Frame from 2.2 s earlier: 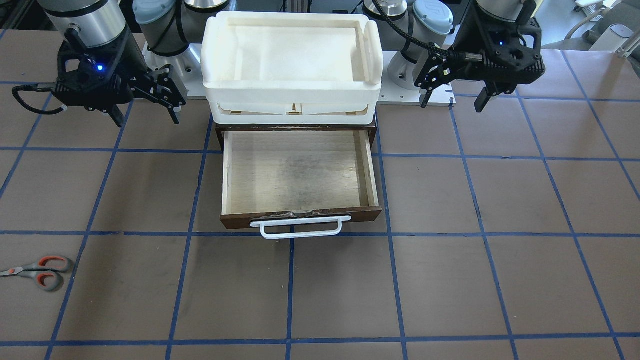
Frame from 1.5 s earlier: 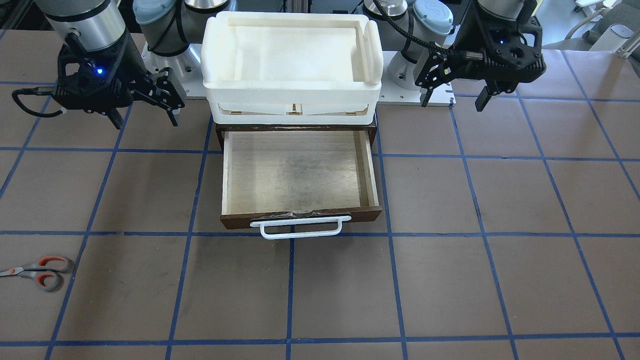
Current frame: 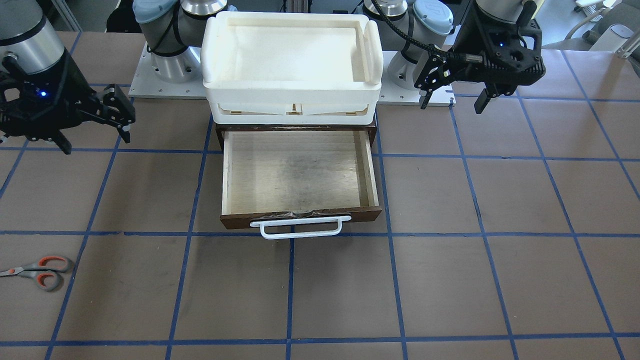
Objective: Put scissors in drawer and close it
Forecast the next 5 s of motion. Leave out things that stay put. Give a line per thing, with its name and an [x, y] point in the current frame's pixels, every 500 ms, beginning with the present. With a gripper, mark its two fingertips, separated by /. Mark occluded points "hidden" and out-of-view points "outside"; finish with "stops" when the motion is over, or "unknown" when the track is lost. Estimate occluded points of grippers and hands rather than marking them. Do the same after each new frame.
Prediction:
robot's right gripper: [135, 146]/[85, 158] [89, 168]/[43, 193] [51, 193]/[17, 227] [40, 217]/[16, 254] [40, 232]/[24, 269] [47, 238]/[36, 274] [51, 249]/[41, 283] [53, 252]/[44, 282] [53, 256]/[47, 276] [52, 260]/[49, 273] [36, 263]/[36, 263]

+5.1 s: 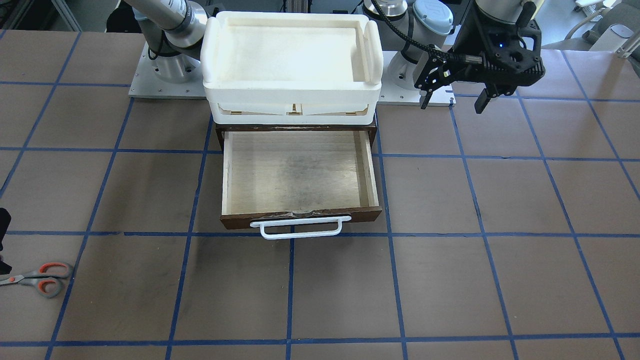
orange and grey scissors: [26, 278] [26, 278] [26, 278] [26, 277] [27, 275] [26, 271] [22, 263] [49, 251] [113, 232] [177, 213] [243, 191]
robot's right gripper: [36, 262]/[36, 262] [41, 257]/[38, 267] [49, 250]/[40, 286] [56, 250]/[48, 285] [59, 250]/[52, 282] [57, 256]/[54, 271] [47, 253]/[45, 267] [53, 241]/[50, 257] [110, 223]/[107, 240] [189, 202]/[185, 219] [250, 180]/[247, 196]

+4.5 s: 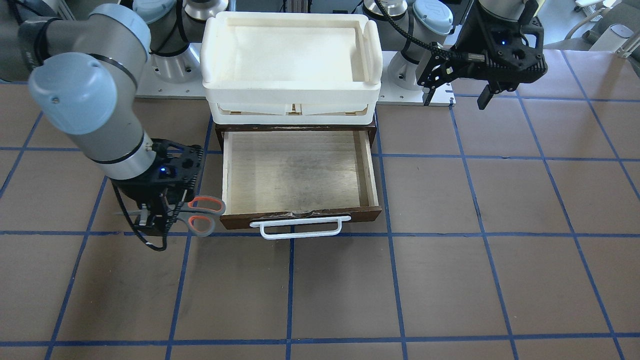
orange and grey scissors: [178, 213] [244, 191] [275, 177] [285, 176] [289, 179] [291, 183] stops
robot's left gripper: [480, 102]/[428, 101] [483, 98]/[431, 96] [490, 94]/[438, 95] [488, 87]/[437, 89] [490, 84]/[440, 87] [489, 82]/[438, 85] [480, 92]/[431, 95] [455, 138]/[406, 140] [423, 179]/[375, 182] [395, 225]/[350, 230] [364, 256]/[322, 264]
robot's right gripper: [190, 202]/[186, 219] [250, 180]/[247, 196] [281, 163]/[280, 178] [291, 163]/[291, 178] [295, 163]/[294, 178] [295, 153]/[292, 184] [262, 164]/[233, 197] [214, 189]/[167, 203] [173, 184]/[122, 183] [135, 168]/[81, 161] [135, 159]/[82, 152]

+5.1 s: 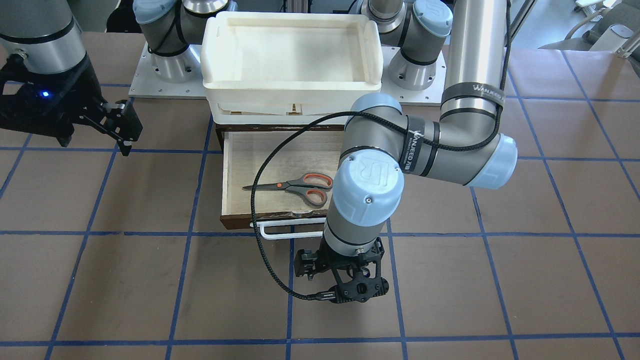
orange and grey scissors: [294, 187] [294, 187] [294, 187] [294, 187] [294, 187] [294, 186] [294, 183] [294, 180] [293, 177] [293, 173] [293, 167]
wooden drawer with white handle: [299, 180] [299, 180] [299, 180] [299, 180] [299, 180] [299, 179] [300, 176] [299, 173] [298, 170] [297, 166] [298, 160]
robot's left gripper: [361, 257]/[319, 266] [337, 260]/[296, 266] [323, 255]/[284, 257] [322, 246]/[283, 247] [323, 239]/[285, 241] [323, 232]/[285, 234] [324, 229]/[286, 231] [326, 227]/[288, 228] [328, 221]/[290, 223] [329, 217]/[290, 219] [330, 210]/[291, 212]
robot's right gripper: [136, 159]/[83, 152] [140, 164]/[89, 156] [150, 158]/[100, 151] [163, 154]/[113, 149] stops

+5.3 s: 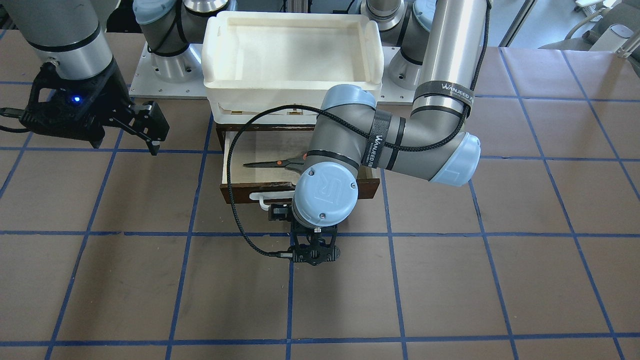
orange and grey scissors: [293, 164] [293, 159] [293, 152] [292, 146] [292, 140] hidden hidden hidden hidden hidden hidden
wooden drawer with white handle: [298, 157] [299, 151] [298, 146] [298, 140] [297, 134] [297, 130] [296, 127] [296, 124] [296, 122] stops
robot's left gripper: [331, 205]/[292, 207] [333, 197]/[295, 199] [333, 189]/[295, 190] [335, 178]/[298, 180] [335, 173]/[297, 175] [335, 169]/[297, 170] [333, 161]/[295, 162] [332, 159]/[295, 159] [334, 153]/[297, 154] stops
robot's right gripper: [163, 157]/[113, 151] [162, 157]/[112, 151] [161, 157]/[111, 151] [159, 158]/[110, 152] [158, 159]/[108, 153] [156, 159]/[105, 153] [156, 159]/[106, 153] [155, 157]/[105, 151] [150, 155]/[99, 147] [153, 155]/[103, 148] [170, 147]/[121, 142]

